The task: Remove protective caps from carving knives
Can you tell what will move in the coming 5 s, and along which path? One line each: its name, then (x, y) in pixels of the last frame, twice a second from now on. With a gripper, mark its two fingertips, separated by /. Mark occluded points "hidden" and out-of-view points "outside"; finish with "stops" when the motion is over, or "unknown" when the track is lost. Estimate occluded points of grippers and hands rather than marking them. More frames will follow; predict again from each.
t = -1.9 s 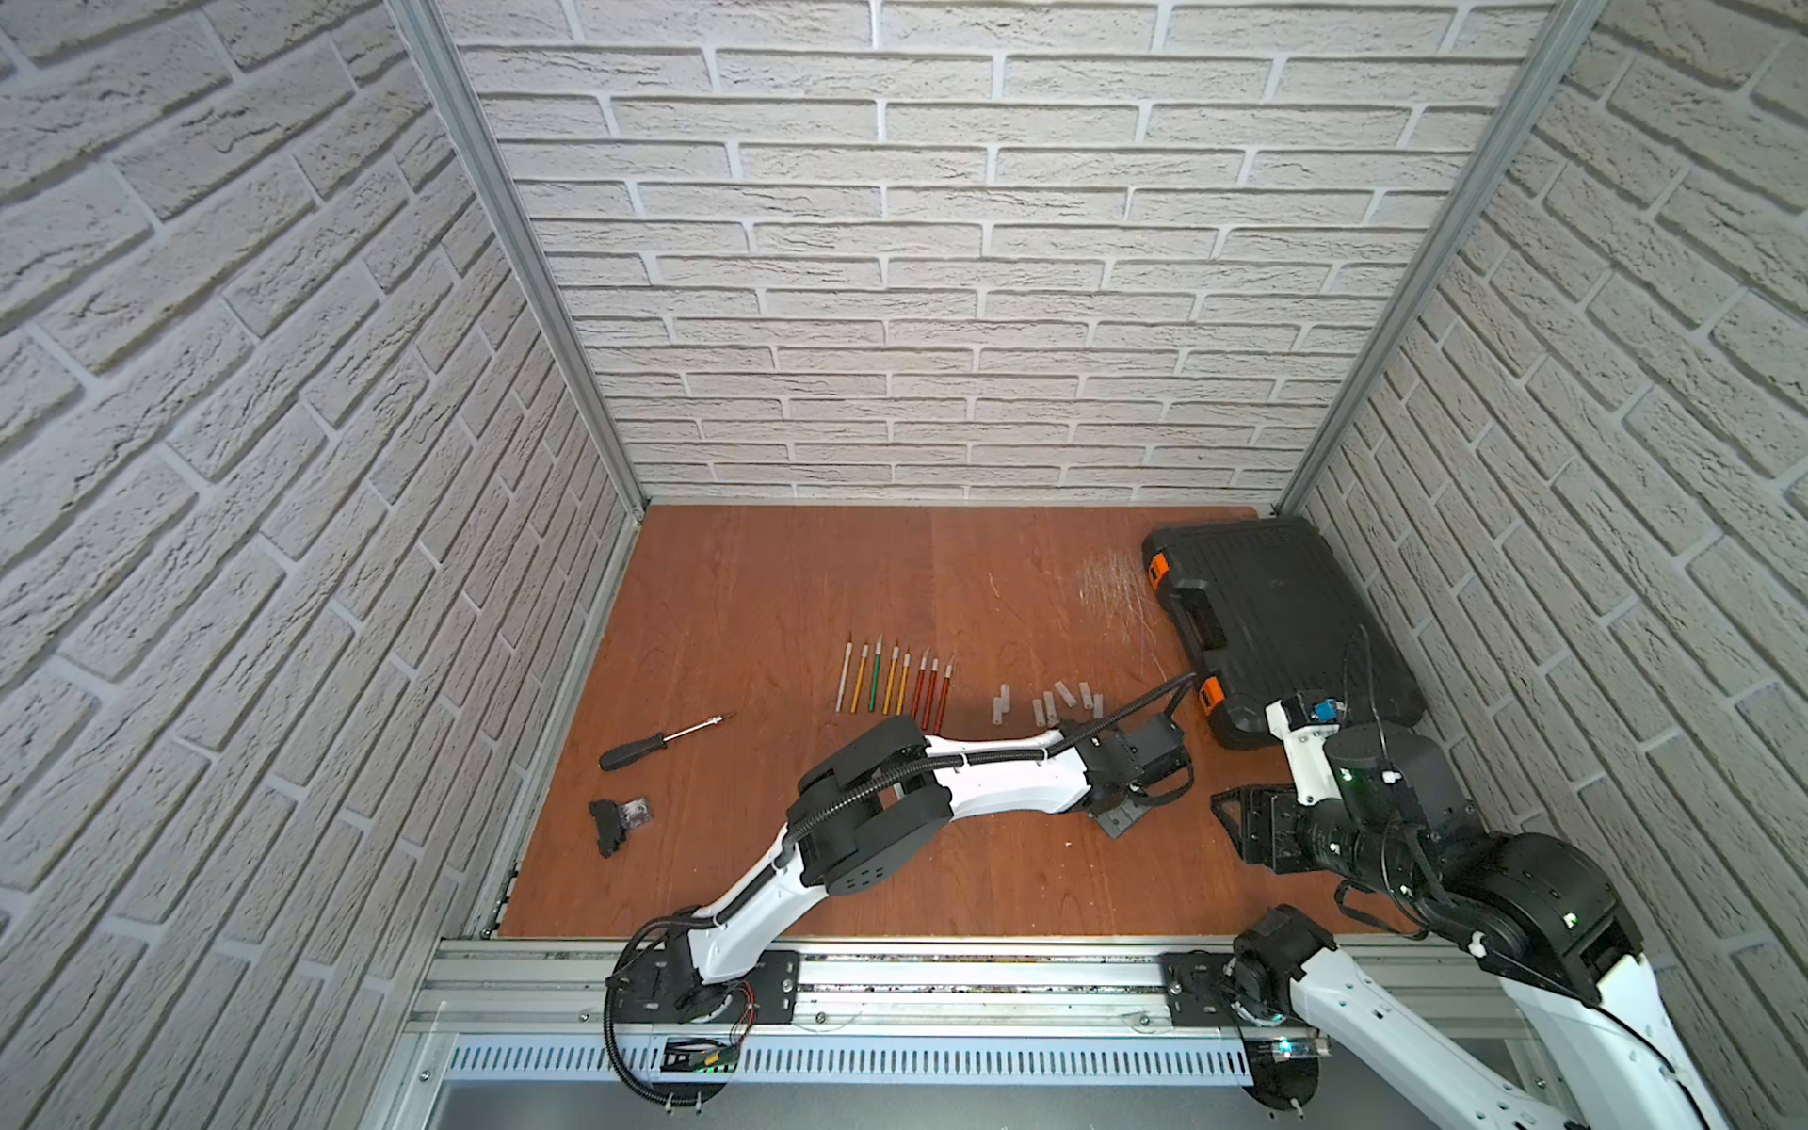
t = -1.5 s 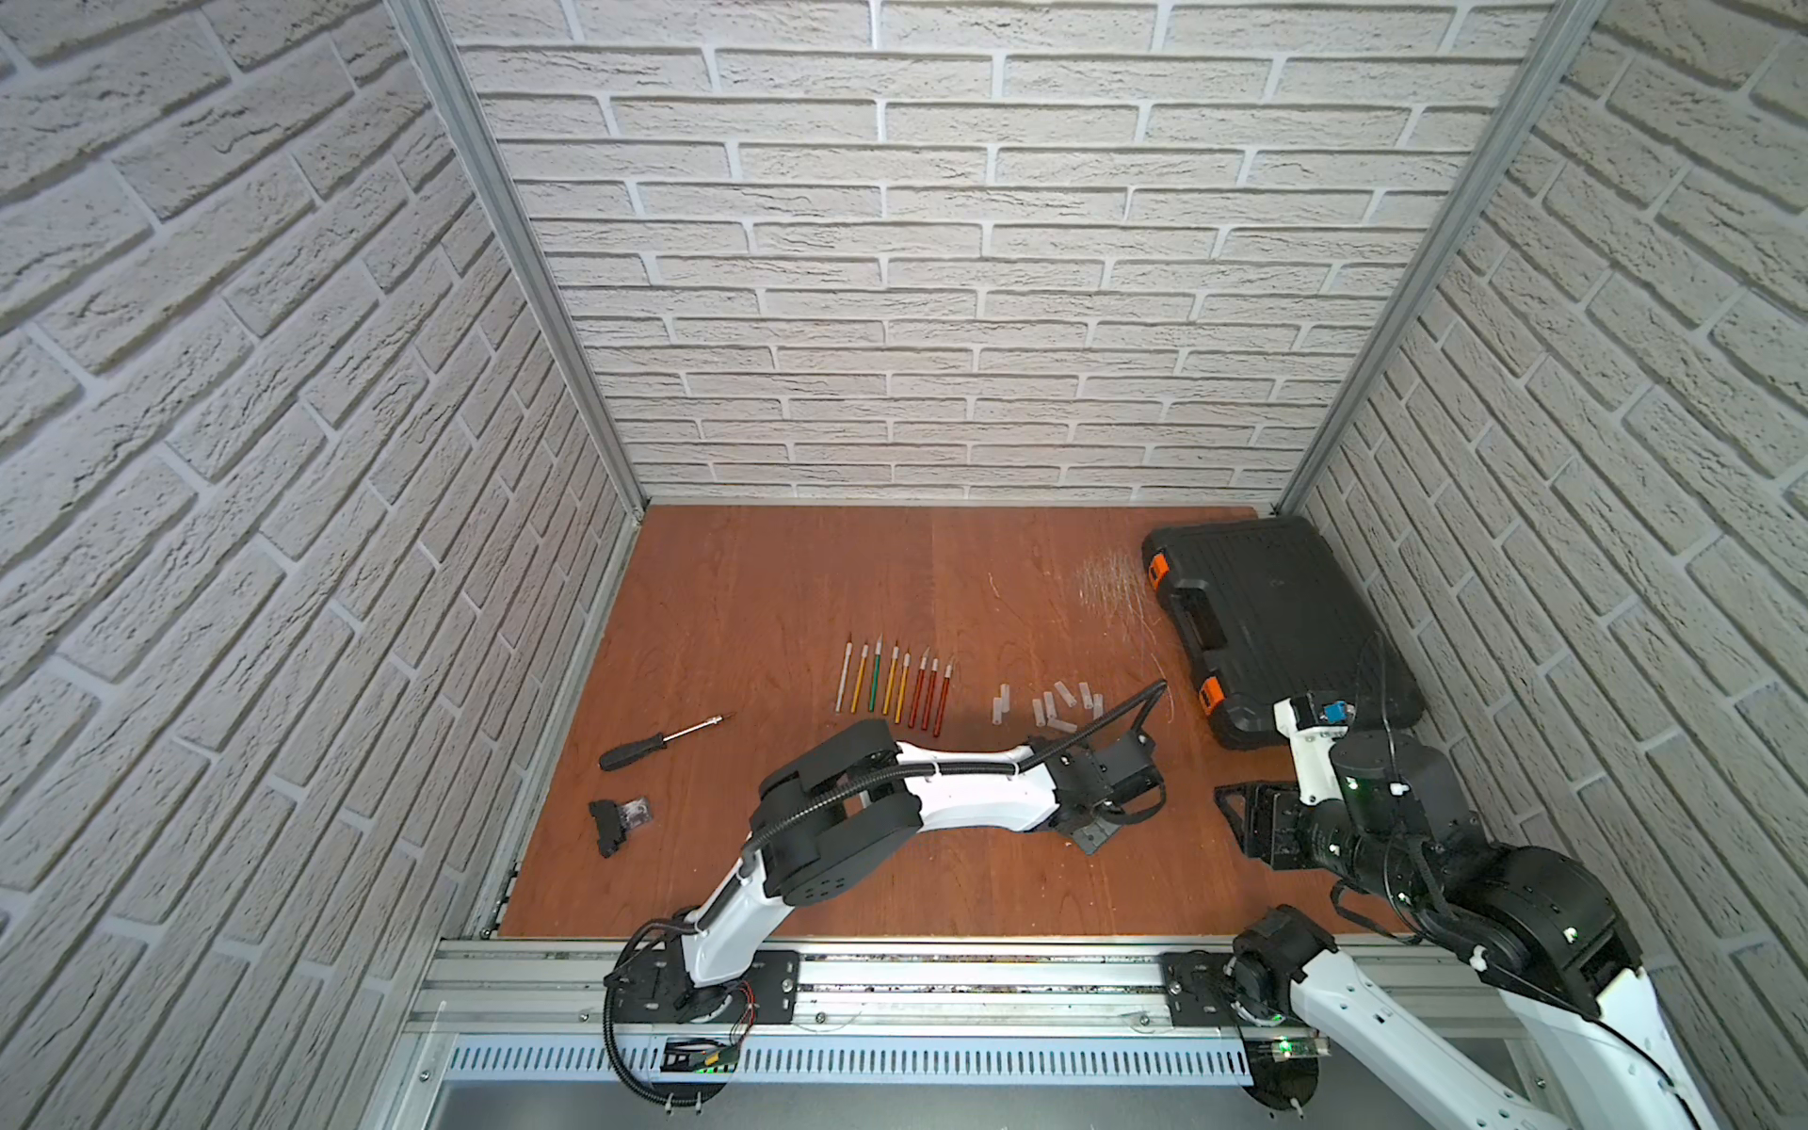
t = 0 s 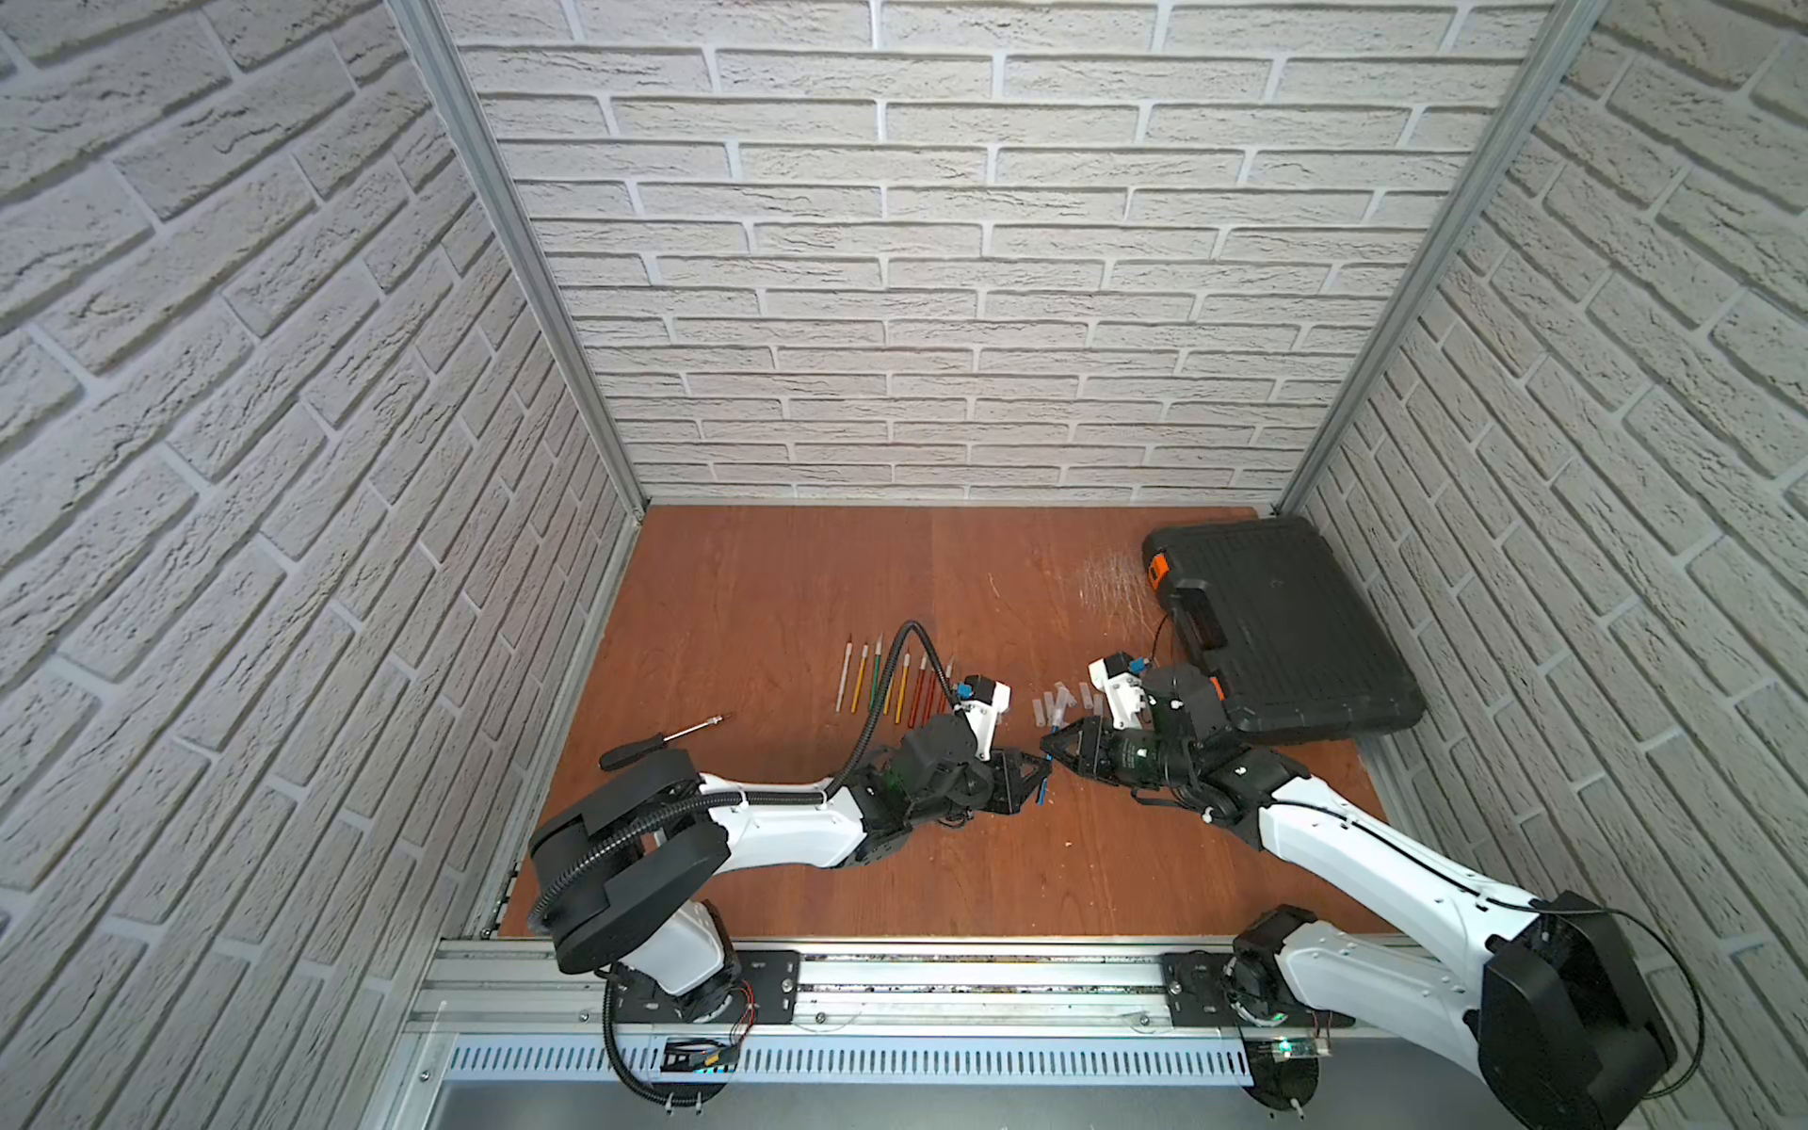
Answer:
blue-handled carving knife: (1045, 771) (1048, 771) (1057, 794) (1055, 800) (1050, 806) (1045, 805) (1041, 800) (1037, 794) (1028, 791) (1037, 847) (1079, 829)
clear plastic protective cap: (1045, 729) (1048, 726) (1057, 740) (1051, 746) (1045, 752) (1040, 752) (1035, 749) (1028, 743) (1020, 740) (983, 661) (1011, 685)
robot's left gripper: (1045, 768)/(1049, 768) (1043, 765)/(1056, 765) (1015, 729)/(1031, 729) (1031, 732)/(1048, 731) (1038, 735)/(1051, 734) (1040, 734)/(1045, 734) (1033, 726)/(1037, 726) (1023, 718)/(1027, 717) (1013, 719)/(1018, 718) (980, 648)/(985, 646) (999, 661)/(1004, 659)
robot's right gripper: (1041, 744)/(1052, 748) (1040, 740)/(1043, 741) (1045, 768)/(1048, 768) (1040, 786)/(1044, 786) (1033, 785)/(1037, 784) (1032, 787)/(1036, 786) (1028, 783)/(1032, 782) (1021, 776)/(1024, 775) (1013, 780)/(1017, 779) (1021, 835)/(1025, 833) (1067, 815)/(1072, 814)

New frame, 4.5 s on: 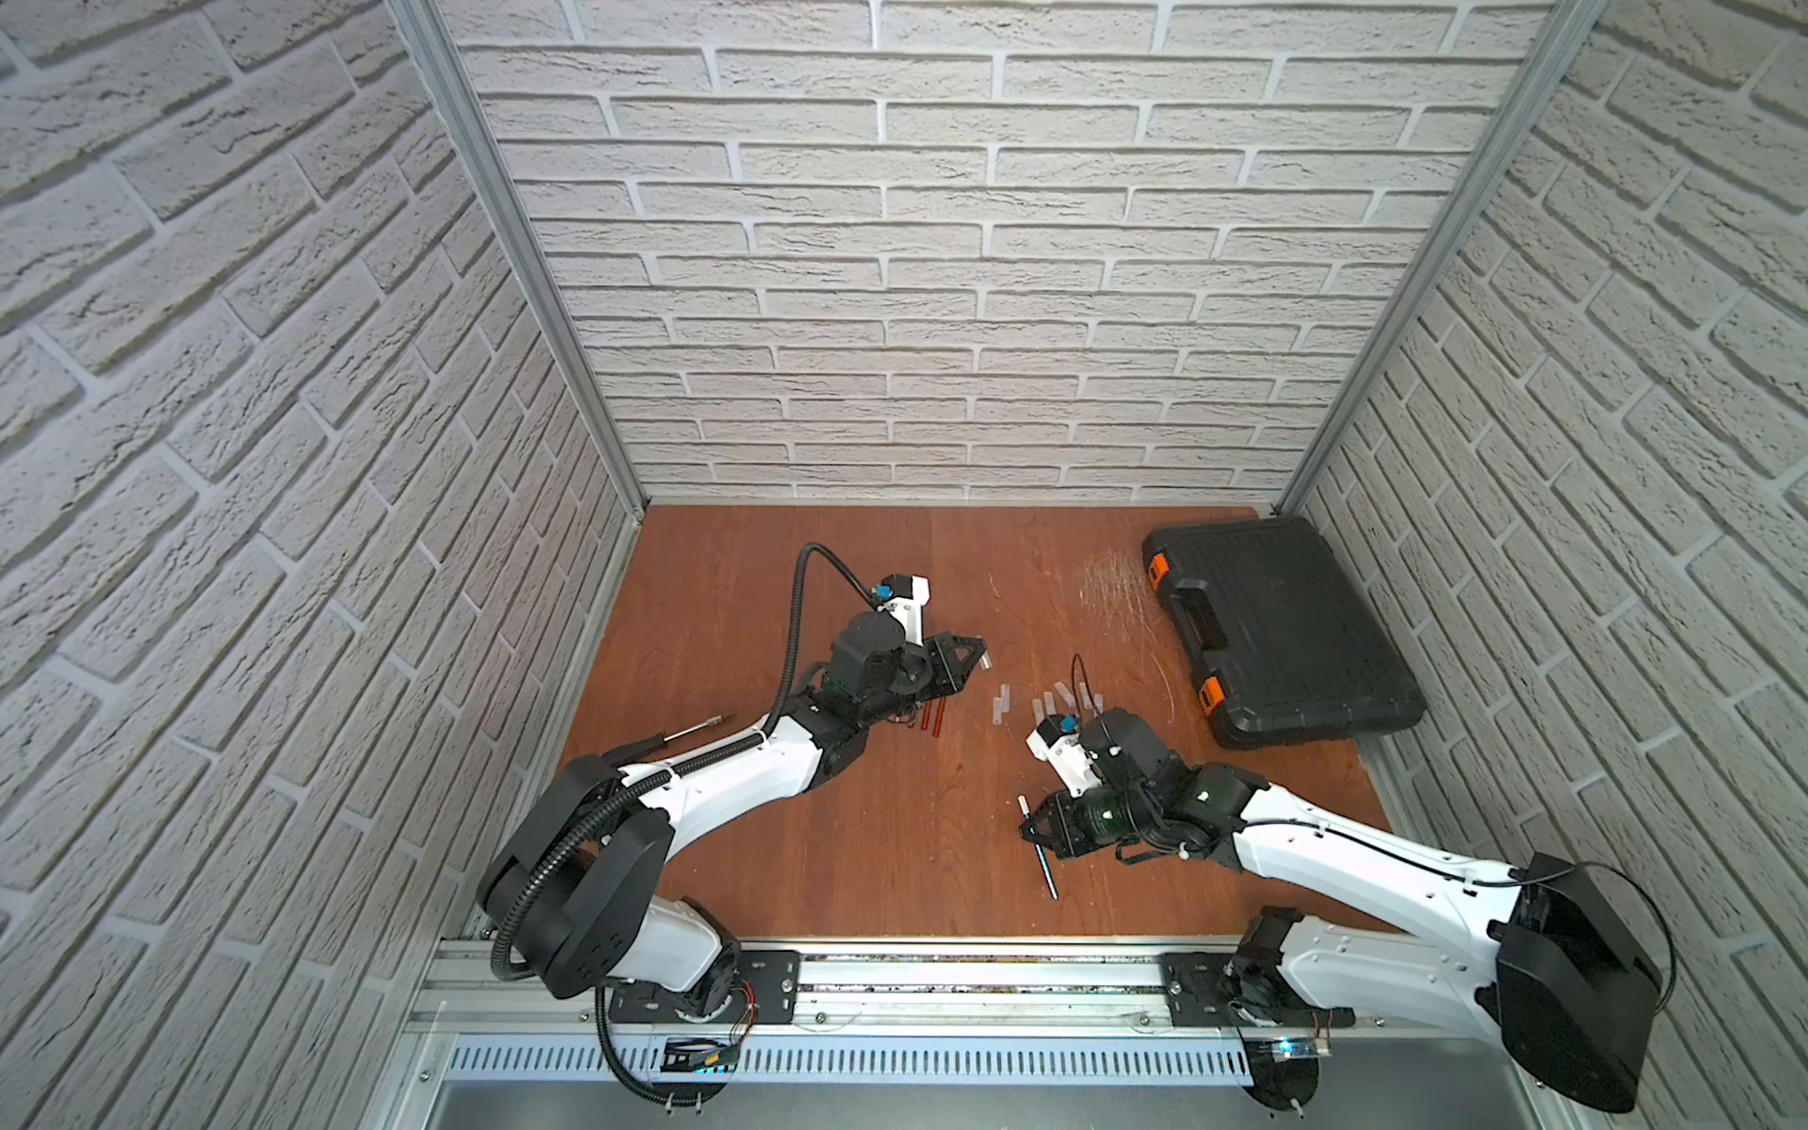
blue-handled carving knife: (1037, 847) (1079, 829) (1105, 828) (1107, 830) (1101, 826) (1056, 802) (977, 746) (956, 720) (962, 716) (967, 710) (969, 703)
clear plastic protective cap: (983, 661) (1011, 685) hidden hidden hidden (1020, 718) hidden hidden (1020, 718) stops
robot's left gripper: (980, 648)/(985, 646) (999, 661)/(1004, 659) (1044, 702)/(1049, 702) (1024, 713)/(1033, 712) (1020, 710)/(1036, 710) (966, 705)/(988, 706) (889, 728)/(951, 739) (850, 725)/(917, 744) stops
robot's right gripper: (1021, 835)/(1025, 833) (1067, 815)/(1072, 814) (1094, 811)/(1099, 810) (1095, 814)/(1100, 813) (1092, 813)/(1096, 812) (1047, 791)/(1052, 791) (968, 726)/(973, 727) (950, 701)/(955, 702) (953, 698)/(966, 701) (955, 690)/(974, 695) (952, 689)/(978, 690)

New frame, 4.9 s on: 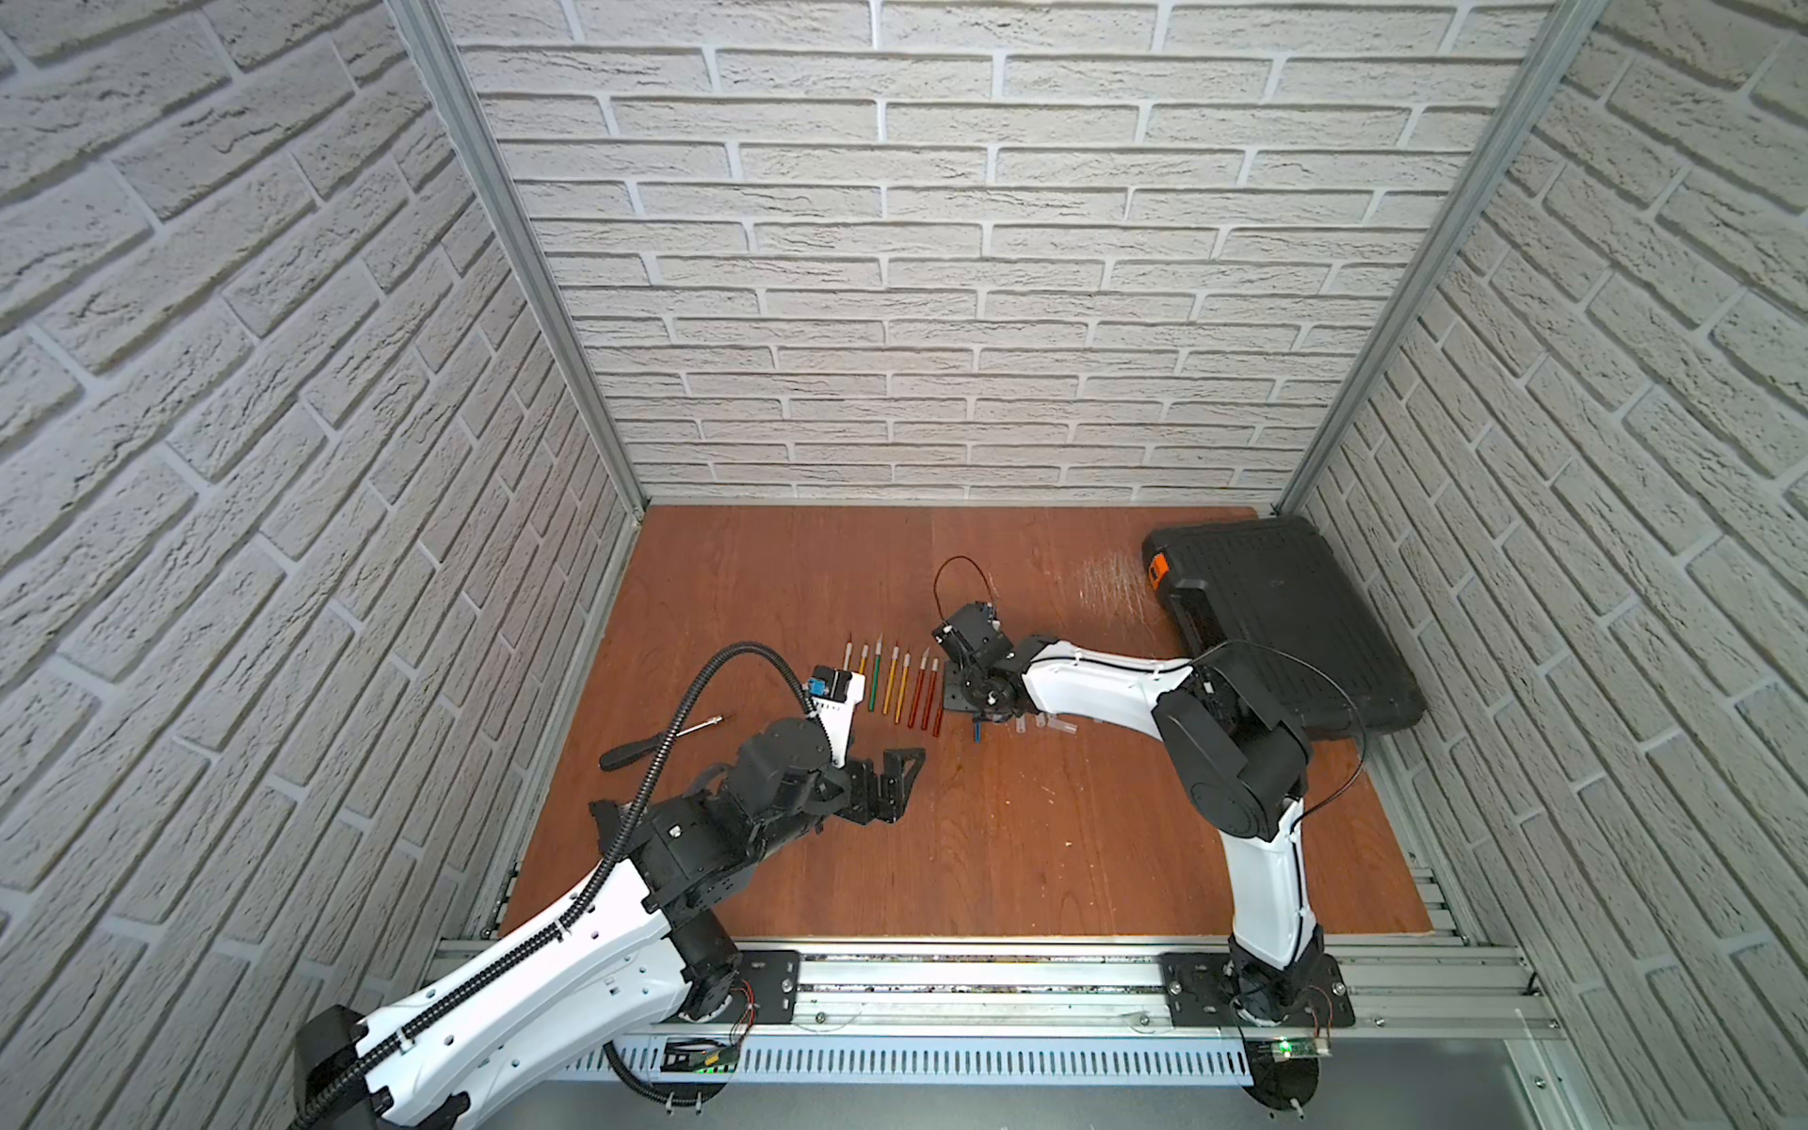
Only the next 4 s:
robot's left gripper: (856, 736)/(923, 755) (860, 739)/(922, 757) (876, 756)/(936, 772) (834, 720)/(901, 724) (746, 695)/(817, 687) (718, 676)/(792, 672) (699, 662)/(771, 660) (713, 660)/(782, 661) (692, 666)/(760, 664)
robot's right gripper: (954, 689)/(978, 692) (947, 688)/(975, 689) (950, 690)/(976, 696) (968, 689)/(1021, 685) (1074, 662)/(1147, 655) (1151, 667)/(1226, 669) (1160, 661)/(1230, 666) (1145, 654)/(1213, 655) (1141, 660)/(1208, 658)

